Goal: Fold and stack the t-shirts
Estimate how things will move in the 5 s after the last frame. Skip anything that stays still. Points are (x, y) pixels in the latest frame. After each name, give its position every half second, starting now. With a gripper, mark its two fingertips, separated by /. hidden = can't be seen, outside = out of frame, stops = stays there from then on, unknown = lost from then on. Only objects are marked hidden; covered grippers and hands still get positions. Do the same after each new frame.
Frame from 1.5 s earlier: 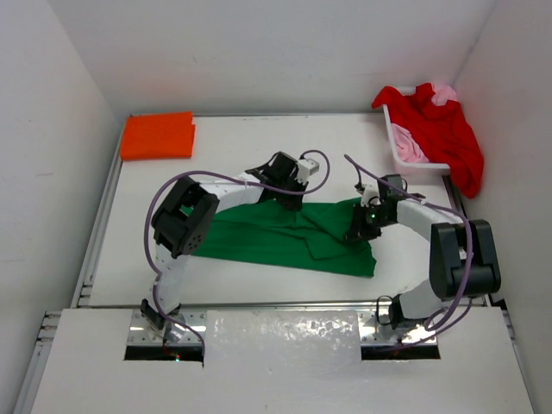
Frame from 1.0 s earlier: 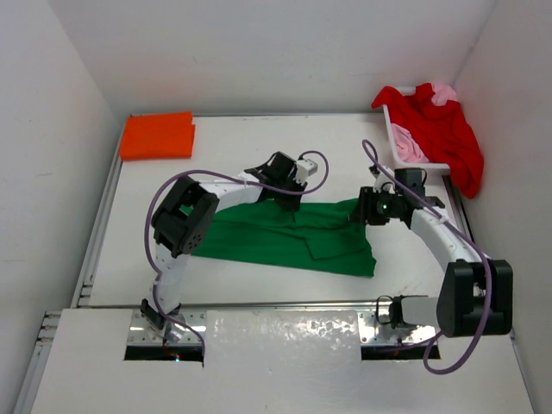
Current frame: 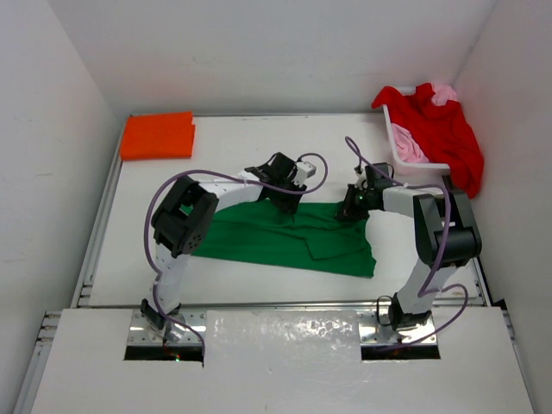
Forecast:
green t-shirt: (276, 234) (276, 234) (276, 234) (275, 219) (265, 217) (262, 217) (264, 211) (267, 204) (277, 209) stops
robot's left gripper: (290, 208)/(295, 212) (293, 192)/(302, 200) (211, 181)/(224, 188) (176, 206)/(190, 213) (178, 233)/(190, 243) (165, 204)/(179, 212) (166, 222)/(178, 232) (210, 235)/(214, 251) (237, 248)/(239, 265) (208, 236)/(216, 252) (203, 230)/(214, 244)
robot's right gripper: (336, 218)/(336, 218) (343, 197)/(348, 198) (359, 200)/(365, 201) (350, 190)/(355, 191) (321, 146)/(331, 147) (349, 131)/(354, 131) (346, 202)/(349, 202) (329, 153)/(331, 154) (328, 146)/(336, 150) (313, 236)/(324, 239) (289, 269)/(296, 271)

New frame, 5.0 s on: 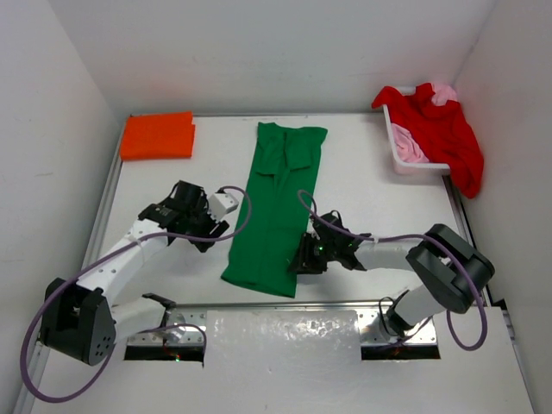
green t-shirt: (277, 210) (284, 210) (291, 210) (297, 210) (297, 210) (297, 210) (295, 199) (294, 188) (292, 177) stops
robot's left gripper: (202, 229)/(214, 244) (204, 227)/(216, 242) (247, 225)/(252, 243) (264, 254)/(253, 274) (283, 283)/(269, 296) (278, 289)/(277, 290) (282, 211)/(282, 213) (261, 183)/(262, 185) (264, 169)/(265, 170) (262, 163)/(266, 171) (238, 122)/(247, 130)
robot's right gripper: (289, 270)/(295, 271) (308, 266)/(308, 266) (331, 266)/(332, 267) (335, 271)/(346, 272) (334, 279)/(344, 281) (335, 285)/(335, 285) (321, 205)/(322, 205) (316, 172)/(316, 172) (322, 164)/(323, 164) (325, 160)/(329, 162) (331, 154)/(336, 155)

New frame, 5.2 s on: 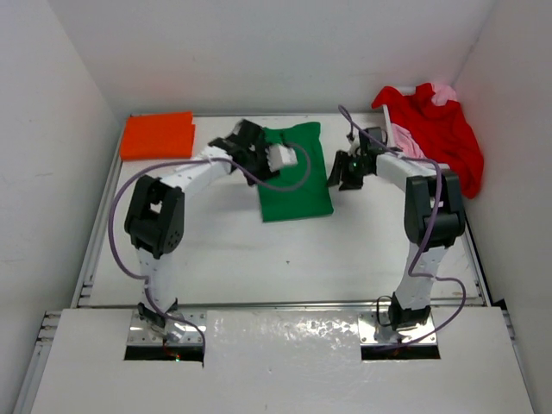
green t-shirt: (292, 173) (292, 173) (292, 173) (294, 181) (298, 205) (298, 207) (298, 208) (301, 198) stops
robot's left gripper: (262, 167)/(265, 181) (273, 219)/(269, 238) (272, 219)/(272, 222) (266, 220)/(266, 222) (253, 249)/(252, 251) (257, 209)/(257, 211) (268, 178)/(269, 179) (267, 169)/(268, 170) (248, 153)/(259, 162) (279, 176)/(285, 181) (268, 205)/(274, 211)
robot's right gripper: (327, 185)/(339, 188) (327, 210)/(338, 214) (327, 214)/(328, 214) (328, 220)/(328, 220) (324, 254)/(324, 254) (330, 222)/(330, 222) (336, 188)/(337, 189) (331, 170)/(332, 170) (339, 158)/(343, 160) (321, 174)/(322, 175) (326, 185)/(326, 186)

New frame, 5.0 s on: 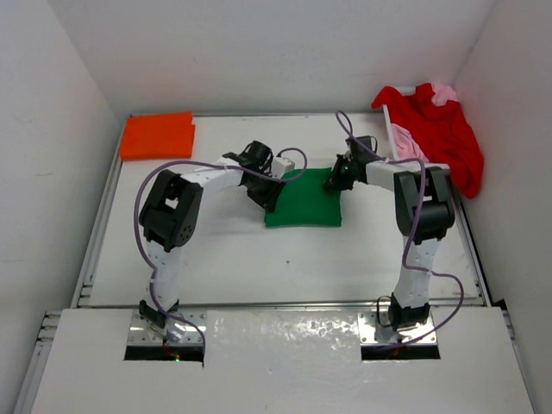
green t-shirt: (302, 198) (300, 198) (294, 197) (289, 197) (274, 192) (229, 153) (214, 142) (191, 117) (169, 102) (156, 137) (175, 123)
orange t-shirt: (158, 136) (158, 136) (158, 136) (158, 136) (158, 136) (158, 136) (158, 136) (158, 136) (157, 138) (154, 146) (170, 140)
robot's left gripper: (268, 205)/(274, 211) (255, 188)/(265, 194) (257, 204)/(273, 205) (273, 205)/(282, 204) (249, 198)/(251, 197) (205, 146)/(207, 147) (193, 132)/(195, 133) (192, 108)/(194, 108) (149, 98)/(152, 99) (138, 147)/(140, 147) (155, 121)/(156, 121)
robot's right gripper: (326, 186)/(326, 186) (330, 175)/(335, 176) (332, 197)/(347, 199) (324, 202)/(337, 206) (327, 204)/(341, 208) (331, 199)/(345, 202) (334, 202)/(348, 205) (335, 204)/(350, 207) (338, 203)/(353, 205) stops

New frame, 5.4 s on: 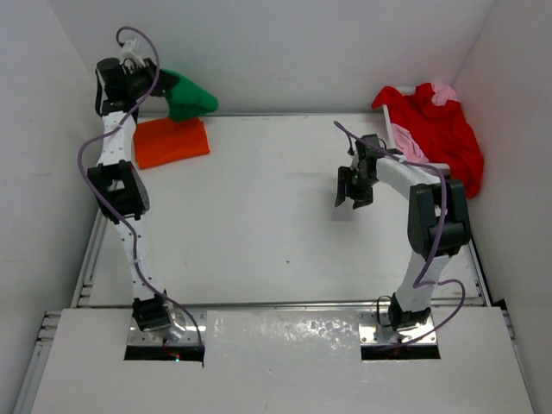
green t-shirt: (185, 95) (209, 92) (190, 134) (180, 139) (176, 143) (174, 144) (173, 145) stops
orange t-shirt: (170, 140) (170, 140) (165, 140) (155, 141) stops
robot's left gripper: (178, 78)/(179, 78) (198, 80)/(199, 80) (162, 127)/(163, 126) (160, 145)/(161, 145) (134, 149)/(149, 149) (108, 121)/(131, 124) (157, 153)/(174, 156) (155, 146)/(173, 154) (163, 140)/(178, 155) (157, 142)/(174, 155) (140, 120)/(165, 133)
robot's right gripper: (338, 205)/(353, 207) (339, 213)/(355, 215) (337, 217)/(353, 218) (336, 217)/(352, 218) (336, 217)/(351, 218) (328, 202)/(343, 201) (325, 202)/(340, 201) (325, 202)/(340, 201) (325, 202)/(340, 202) (325, 202)/(340, 201) (327, 196)/(343, 195)

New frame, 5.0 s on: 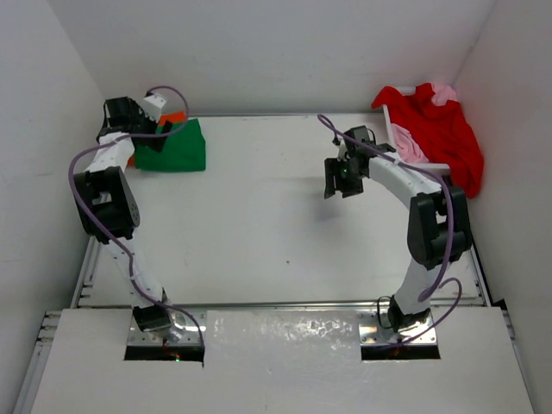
red t-shirt: (438, 133) (438, 133) (438, 133) (438, 133) (438, 133) (438, 133) (440, 131) (434, 129) (424, 112) (401, 86) (285, 129)
robot's left gripper: (143, 127)/(167, 141) (110, 96)/(145, 106) (111, 159)/(144, 162) (111, 159)/(144, 161) (131, 161)/(162, 166) (139, 154)/(169, 162) (143, 153)/(173, 163) (141, 153)/(172, 163) (138, 148)/(170, 158) (108, 97)/(149, 108) (119, 109)/(158, 120)
robot's right gripper: (327, 196)/(342, 195) (330, 194)/(346, 193) (345, 182)/(370, 183) (373, 160)/(397, 164) (416, 116)/(437, 124) (450, 143)/(475, 142) (470, 148)/(470, 148) (465, 140)/(466, 140) (471, 103)/(472, 103) (456, 17)/(457, 17) (311, 90)/(312, 90)

